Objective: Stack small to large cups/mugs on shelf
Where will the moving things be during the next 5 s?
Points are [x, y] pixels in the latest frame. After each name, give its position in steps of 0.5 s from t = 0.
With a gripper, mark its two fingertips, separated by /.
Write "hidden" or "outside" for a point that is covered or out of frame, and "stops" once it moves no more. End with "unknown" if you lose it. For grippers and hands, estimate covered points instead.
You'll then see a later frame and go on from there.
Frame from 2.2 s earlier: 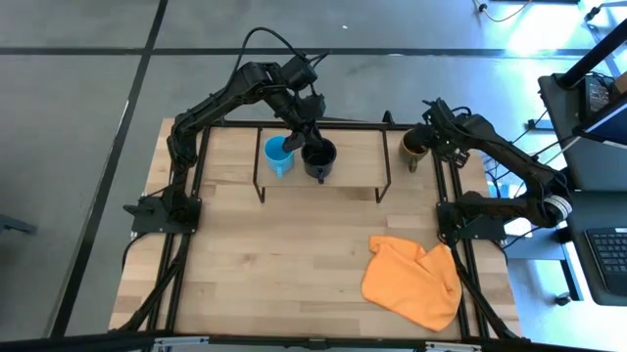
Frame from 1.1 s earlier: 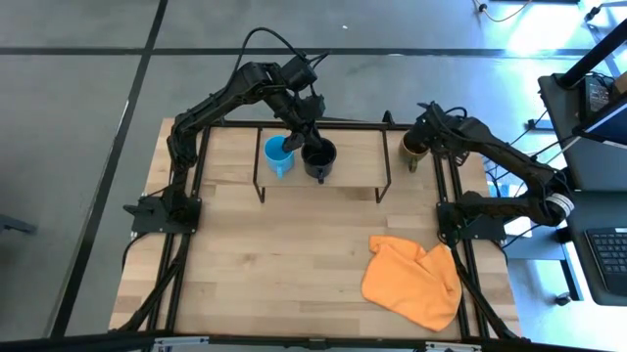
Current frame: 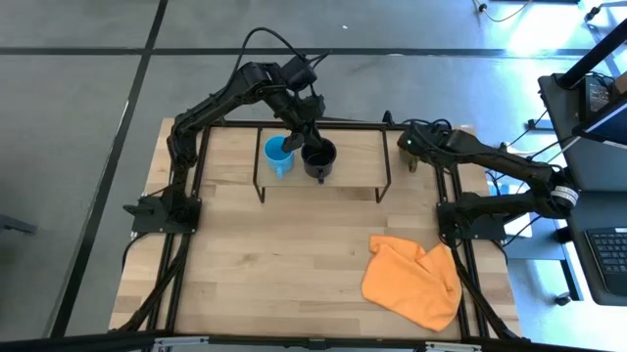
olive-brown mug: [413, 150] [413, 150] [413, 150] [413, 150] [413, 150] [413, 151] [411, 151] [410, 147] [416, 136] [413, 122] [388, 126]
robot's left gripper: [321, 143]/[320, 147] [321, 143]/[320, 147] [321, 143]/[320, 147] [321, 143]/[321, 146] [321, 143]/[320, 146] [321, 144]/[320, 147] [321, 144]/[320, 147] [321, 143]/[320, 146] [320, 141]/[319, 144] [319, 138]/[318, 141] [307, 123]/[307, 126]
robot's right gripper: [418, 148]/[426, 152] [408, 142]/[416, 144] [425, 151]/[433, 155] [424, 150]/[432, 155] [423, 150]/[430, 155] [419, 153]/[425, 157] [421, 153]/[423, 155] [421, 150]/[423, 152] [431, 136]/[434, 137] [436, 125]/[438, 126] [407, 126]/[409, 127]

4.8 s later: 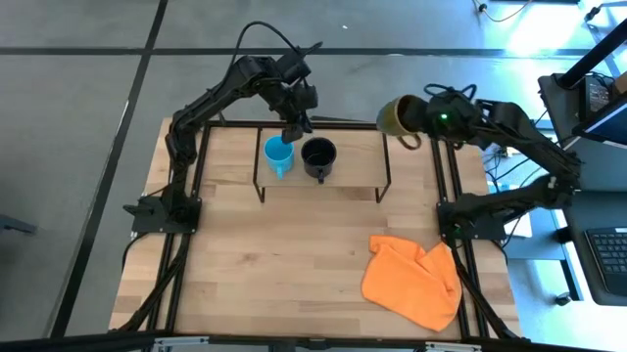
olive-brown mug: [398, 118] [374, 138] [362, 152] [360, 157] stops
robot's left gripper: [312, 129]/[312, 133] [304, 111]/[305, 114] [288, 102]/[289, 105] [289, 101]/[290, 104] [291, 103]/[292, 106] [292, 105]/[294, 108] [292, 105]/[294, 108] [292, 105]/[294, 108] [292, 105]/[294, 108] [289, 120]/[291, 123] [298, 113]/[299, 116]
robot's right gripper: [416, 122]/[418, 123] [392, 137]/[395, 138] [377, 158]/[380, 160] [374, 159]/[377, 161] [376, 161]/[379, 163] [378, 158]/[381, 159] [377, 157]/[382, 159] [377, 158]/[382, 161] [376, 160]/[381, 163] stops

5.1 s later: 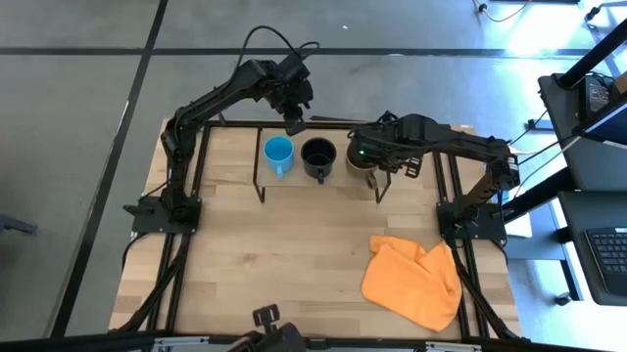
robot's left gripper: [299, 114]/[300, 117] [301, 114]/[303, 117] [316, 115]/[316, 119] [335, 114]/[335, 114] [346, 127]/[346, 127] [347, 129]/[347, 129] [349, 133]/[349, 133] [346, 141]/[346, 141] [342, 143]/[342, 144] [345, 142]/[345, 143] [348, 139]/[348, 139]
robot's right gripper: [374, 163]/[380, 165] [374, 152]/[380, 153] [390, 136]/[396, 137] [402, 155]/[403, 155] [401, 172]/[401, 172] [383, 171]/[384, 171] [375, 169]/[375, 169] stops

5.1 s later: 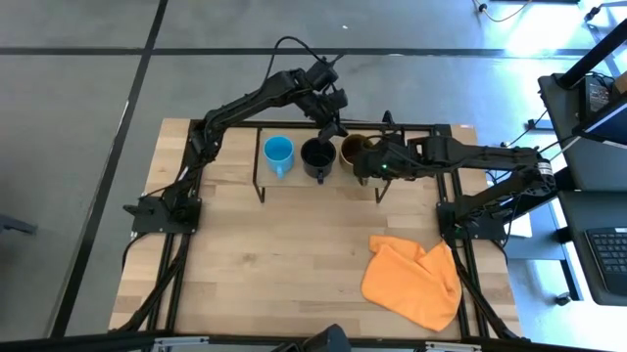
robot's left gripper: [349, 139]/[349, 139] [348, 138]/[348, 138] [342, 132]/[343, 133] [331, 126]/[331, 127] [334, 143]/[334, 144] [336, 152]/[336, 152] [339, 151]/[339, 151] [342, 149]/[342, 150] [335, 145]/[335, 145] [335, 148]/[335, 148] [341, 152]/[341, 153]
robot's right gripper: [369, 168]/[369, 168] [368, 167]/[369, 167] [374, 168]/[377, 169] [384, 163]/[387, 163] [391, 155]/[394, 155] stops

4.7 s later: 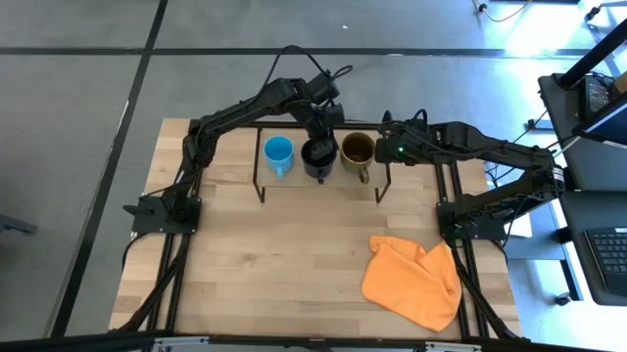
robot's left gripper: [338, 149]/[338, 149] [341, 150]/[341, 151] [335, 136]/[335, 137] [328, 118]/[329, 118] [333, 126]/[333, 127] [341, 132]/[341, 132] [344, 139]/[344, 139] [345, 140]/[345, 140] [348, 139]/[348, 139] [349, 140]/[349, 141] [346, 131]/[346, 132]
robot's right gripper: [393, 153]/[396, 153] [393, 153]/[396, 153] [393, 153]/[396, 153] [388, 150]/[391, 149] [375, 173]/[378, 173] [376, 172]/[379, 172] [380, 175]/[381, 175] [376, 177]/[377, 176] stops

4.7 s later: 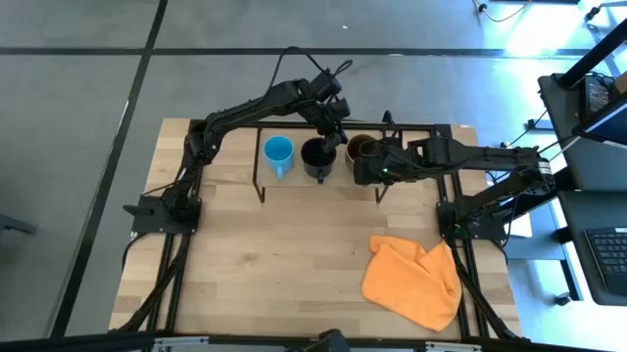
robot's left gripper: [349, 143]/[349, 144] [343, 122]/[344, 123] [334, 98]/[334, 99] [338, 136]/[338, 137] [334, 127]/[334, 128] [307, 135]/[307, 136] [258, 153]/[258, 154] [229, 159]/[229, 160] [231, 169]/[231, 170] [233, 172]/[233, 173] [237, 175]/[238, 175]
robot's right gripper: [367, 176]/[369, 176] [379, 169]/[380, 169] [390, 114]/[391, 113] [358, 145]/[358, 144] [376, 142]/[375, 140] [408, 135]/[407, 133] [409, 141]/[408, 140] [407, 145]/[406, 144] [411, 149]/[411, 148] [419, 157]/[418, 156] [421, 160]/[420, 159]

